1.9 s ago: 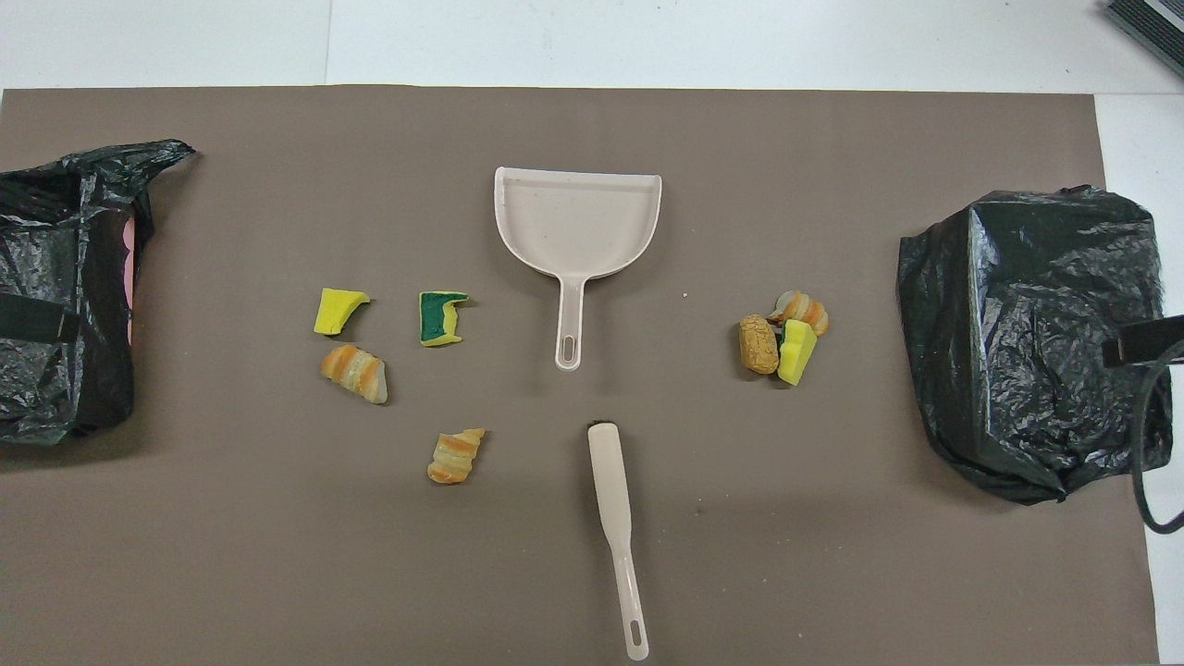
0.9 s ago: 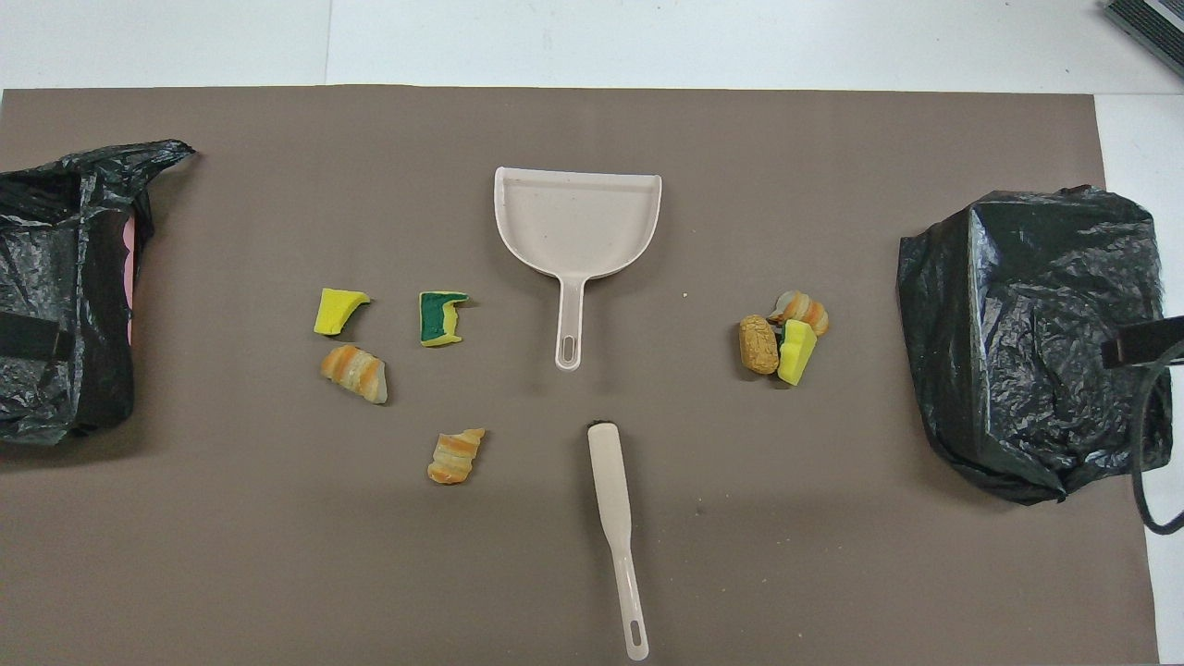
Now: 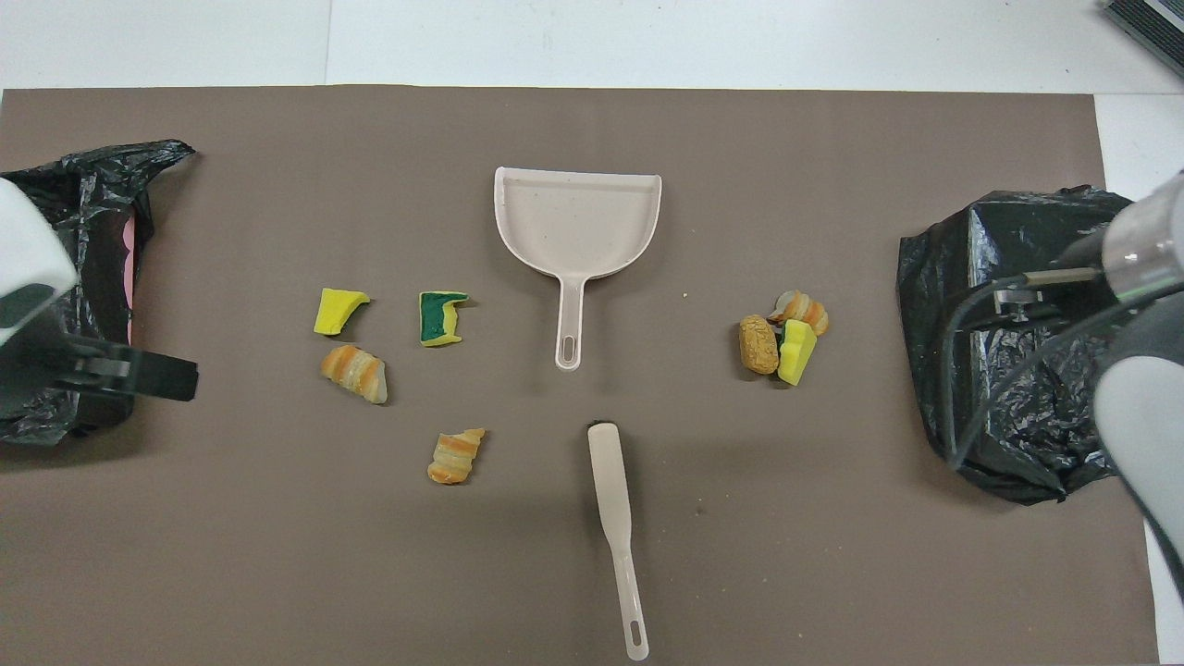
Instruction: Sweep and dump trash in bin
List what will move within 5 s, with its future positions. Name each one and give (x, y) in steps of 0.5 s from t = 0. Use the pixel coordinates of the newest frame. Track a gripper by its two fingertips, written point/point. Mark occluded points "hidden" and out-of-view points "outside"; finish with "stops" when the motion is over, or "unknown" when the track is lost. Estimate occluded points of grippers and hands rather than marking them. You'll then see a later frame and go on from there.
beige hand brush: (616, 529) (616, 529) (616, 529) (616, 529) (615, 529) (592, 533) (517, 507) (388, 421) (294, 366) (268, 361) (301, 362)
robot's left gripper: (178, 381)/(65, 367) (438, 462)/(342, 458) (570, 525)/(486, 526) (651, 551)/(579, 554) (644, 573)/(606, 575) (622, 602)/(602, 603) (547, 588)/(525, 590) (406, 482)/(383, 485) (307, 428)/(285, 431) (285, 421)/(264, 425) (315, 420)/(295, 423)
robot's right gripper: (1056, 323)/(956, 327) (889, 300)/(809, 293) (822, 295)/(750, 282) (775, 296)/(705, 285) (737, 303)/(669, 291) (696, 309)/(629, 293) (654, 307)/(587, 287) (608, 317)/(542, 300) (603, 330)/(542, 318) (588, 337)/(564, 332) (599, 313)/(574, 315)

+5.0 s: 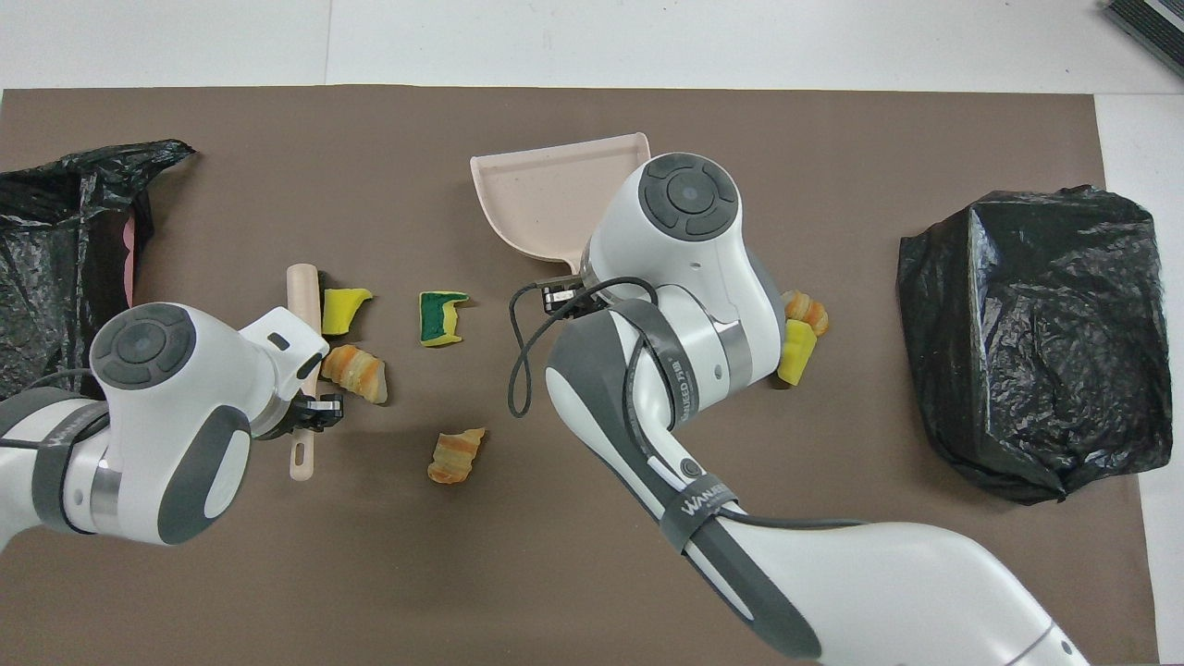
beige dustpan: (572, 213) (577, 268) (595, 335) (594, 366) (586, 381) (585, 384) (585, 385) (588, 396) (583, 418) (579, 434) (579, 437)
beige hand brush: (303, 363) (376, 383) (376, 381) (367, 380) (390, 390) (459, 422) (503, 459) (468, 500) (430, 517) (415, 500) (452, 495)
yellow sponge piece: (342, 309) (419, 326) (426, 327) (426, 327) (434, 330) (509, 353) (555, 384) (557, 402) (549, 426) (546, 441) (547, 444)
green and yellow sponge piece: (440, 318) (459, 322) (466, 324) (466, 324) (474, 325) (547, 342) (601, 361) (603, 370) (591, 387) (586, 401) (588, 405)
large striped bread piece: (355, 372) (428, 385) (434, 387) (432, 387) (446, 388) (540, 405) (587, 427) (598, 439) (596, 459) (591, 472) (592, 475)
pointed striped bread piece: (455, 455) (455, 455) (455, 455) (455, 455) (455, 455) hidden hidden (466, 457) (454, 455) (448, 453) (480, 451)
robot's left gripper: (318, 421)/(298, 423) (383, 444)/(363, 443) (378, 435)/(358, 434) (367, 436)/(347, 436) (401, 450)/(381, 449) (453, 475)/(433, 473) (516, 527)/(496, 523) (481, 565)/(460, 568) (463, 585)/(443, 594) (441, 550)/(421, 560) (465, 548)/(445, 553)
robot's right gripper: (600, 312)/(576, 315) (674, 346)/(655, 363) (717, 376)/(708, 398) (717, 386)/(712, 410) (704, 412)/(696, 434) (696, 420)/(687, 442) (696, 421)/(687, 443) (706, 410)/(700, 434) (702, 417)/(699, 442) (691, 435)/(689, 460) (692, 435)/(690, 460)

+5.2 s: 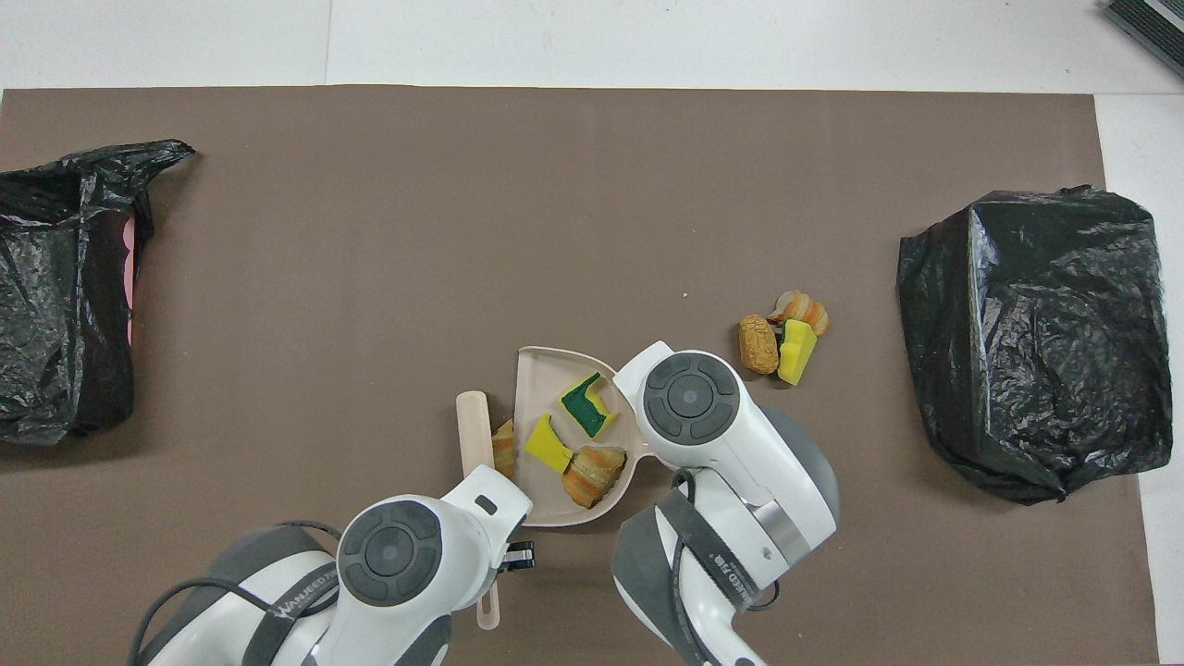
beige dustpan: (579, 437) (592, 424) (618, 400) (718, 339) (969, 314) (1145, 325) (1175, 322) (1165, 336) (1157, 324) (1161, 321) (1170, 324)
beige hand brush: (479, 499) (489, 504) (474, 504) (493, 534) (538, 581) (546, 584) stops
yellow sponge piece: (548, 444) (567, 428) (590, 404) (690, 344) (929, 318) (1110, 331) (1150, 327) (1152, 357) (1103, 357) (1075, 352) (1082, 349)
green and yellow sponge piece: (588, 405) (603, 394) (631, 373) (736, 315) (971, 288) (1153, 293) (1172, 283) (1164, 300) (1148, 297) (1148, 305) (1144, 328)
large striped bread piece: (594, 475) (604, 464) (627, 442) (725, 391) (962, 367) (1147, 375) (1179, 372) (1182, 391) (1149, 390) (1123, 392) (1084, 386)
pointed striped bread piece: (501, 450) (539, 446) (559, 420) (652, 361) (886, 339) (1070, 359) (1116, 363) (1099, 407) (1073, 424) stops
robot's left gripper: (499, 559)/(479, 562) (528, 567)/(508, 568) (487, 565)/(465, 568) (510, 605)/(488, 607) (557, 654)/(536, 656) (566, 654)/(546, 656) (582, 641)/(533, 648) (555, 531)/(479, 538) (450, 431)/(364, 430) (284, 376)/(181, 362) (146, 347)/(31, 330)
robot's right gripper: (694, 435)/(692, 460) (695, 435)/(693, 459) (724, 410)/(720, 435) (853, 362)/(846, 389) (1116, 339)/(1111, 368) outside outside outside outside outside outside

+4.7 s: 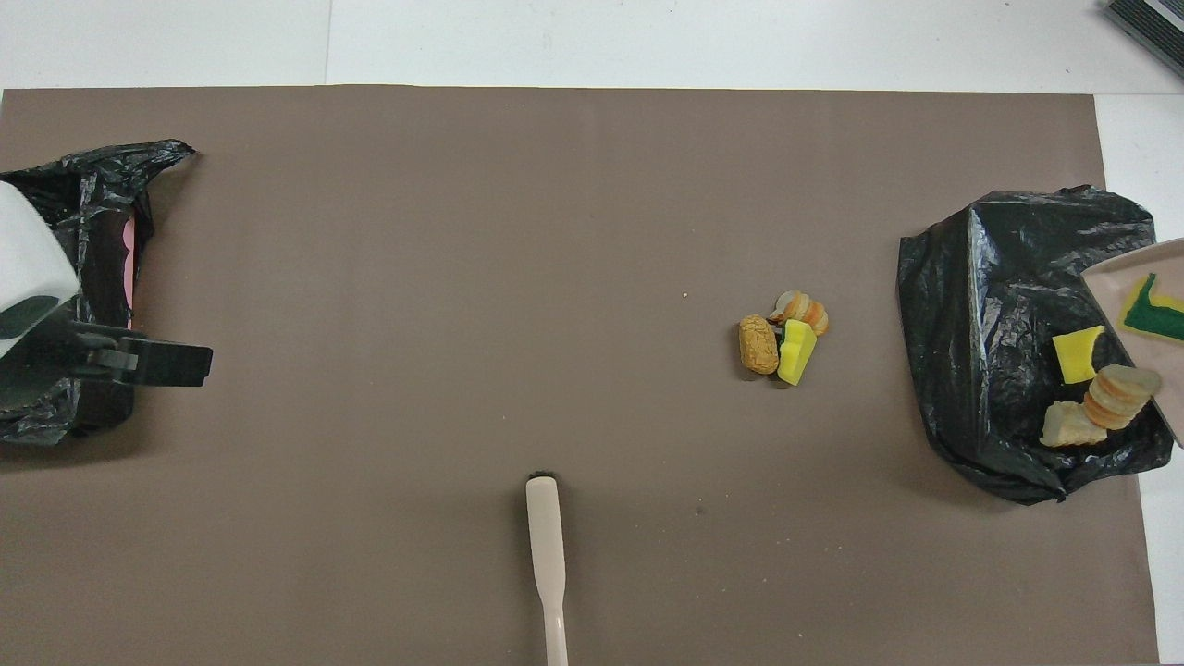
beige dustpan: (1166, 324) (1171, 324) (1143, 330) (1080, 319) (887, 262) (717, 223) (595, 213) (552, 227) (544, 234) stops
green and yellow sponge piece: (1154, 313) (1138, 339) hidden hidden hidden (1062, 337) stops
large striped bread piece: (1119, 394) (1060, 381) hidden hidden (1064, 377) stops
robot's left gripper: (201, 360)/(90, 343) (108, 339)/outside (108, 326)/outside (104, 319)/outside (105, 327)/outside (103, 329)/outside (115, 336)/(2, 314) (130, 337)/(20, 315) (144, 321)/(35, 299) (230, 283)/(129, 257) (416, 242)/(332, 235)
robot's right gripper: outside outside outside outside (1009, 355)/(980, 376) (753, 335)/(724, 342) (602, 317)/(576, 317) (557, 319)/(533, 317) (553, 323)/(510, 322) (620, 350)/(540, 359) (640, 490)/(555, 508)

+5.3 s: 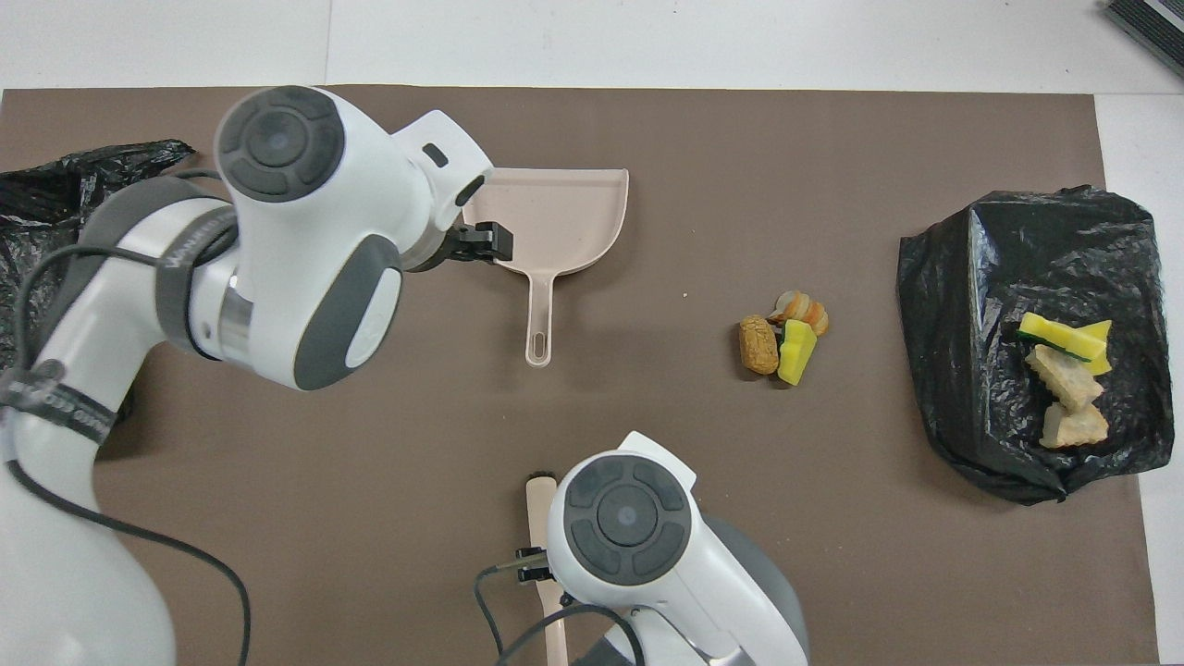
beige dustpan: (544, 235) (544, 235) (544, 235) (542, 234) (533, 237) (524, 260) (536, 303) (574, 338) (575, 353) stops
beige hand brush: (549, 581) (549, 581) (549, 581) (549, 581) (551, 576) (598, 547) (733, 478) (894, 377) (856, 379) (757, 404) (637, 429)
brown nugget: (757, 344) (757, 344) (757, 344) (757, 344) (757, 344) (757, 344) (757, 344) (757, 344) (750, 348) (689, 365) (577, 392)
small striped bread piece: (799, 311) (799, 311) (799, 311) (799, 311) (799, 311) (799, 311) (799, 311) (799, 311) (777, 313) (695, 317) (567, 322)
yellow sponge strip with green backing: (796, 352) (796, 352) (796, 352) (796, 352) (796, 352) (796, 352) (796, 352) (796, 352) (788, 358) (724, 374) (607, 395)
robot's left gripper: (491, 252)/(412, 251) (560, 297)/(490, 295) (556, 298)/(503, 298) (548, 310)/(526, 310) (507, 308)/(485, 301) (458, 319)/(441, 303) (464, 351)/(452, 331) (496, 384)/(486, 363) (494, 403)/(485, 381) stops
robot's right gripper: (631, 550)/(550, 565) (618, 636)/(541, 648) (600, 659)/outside (595, 658)/outside (565, 655)/(545, 658) (592, 629)/(571, 631) (753, 552)/(730, 551) (926, 445)/(903, 447) (895, 436)/(875, 440) (792, 470)/(773, 474) (650, 501)/(631, 502)

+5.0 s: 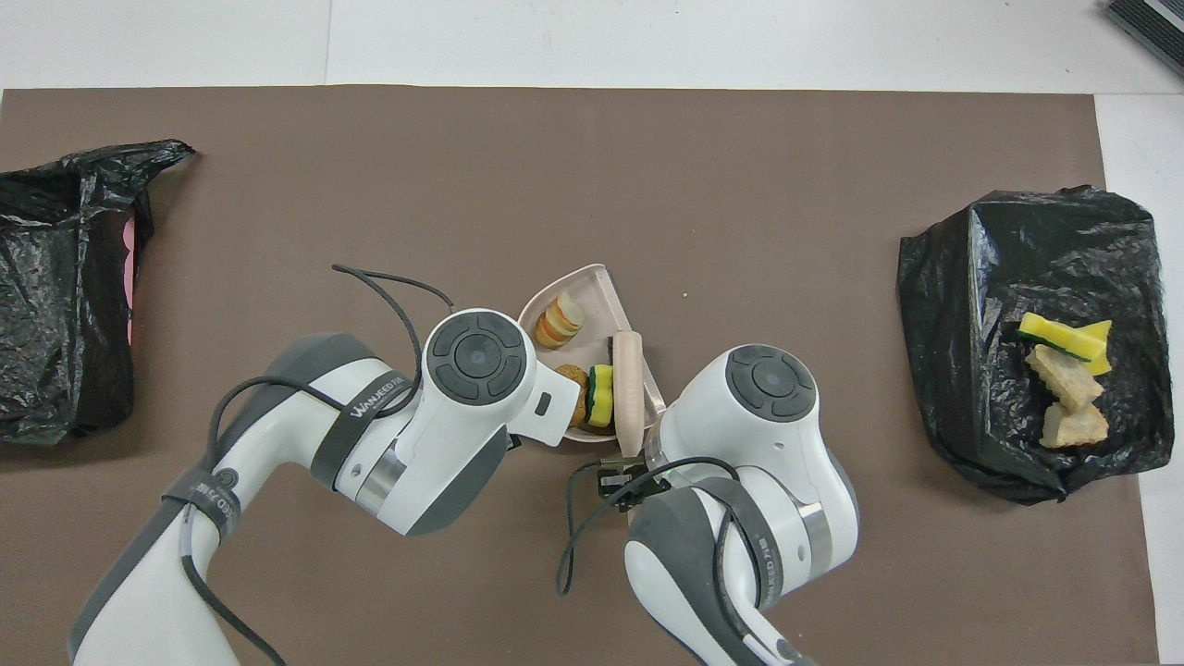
beige dustpan: (574, 361) (562, 359) (511, 333) (310, 305) (109, 288) (23, 314) hidden hidden hidden (85, 256) (261, 244)
beige hand brush: (629, 431) (687, 412) (719, 455) (624, 529) (599, 561) stops
brown nugget: (570, 394) (554, 391) (502, 367) (305, 347) (98, 339) hidden hidden hidden (0, 366) (0, 366) hidden
small striped bread piece: (559, 322) (552, 329) (506, 304) (312, 277) (99, 265) hidden hidden (20, 304) (48, 322) hidden hidden
yellow sponge strip with green backing: (599, 396) (603, 403) (552, 381) (361, 358) (161, 340) hidden hidden (16, 387) (28, 392) stops
robot's left gripper: (494, 407)/(485, 386) (481, 397)/(474, 375) (412, 366)/(406, 342) (192, 345)/(186, 319) outside outside outside outside outside outside (241, 316)/(221, 298)
robot's right gripper: (645, 503)/(626, 503) (697, 491)/(676, 491) (738, 542)/(714, 543) (631, 614)/(609, 615) (613, 636)/(593, 637) (603, 645)/(583, 647) (611, 642)/(578, 644) (643, 546)/(568, 540) (739, 429)/(662, 415) (900, 358)/(812, 349) (1038, 330)/(939, 320)

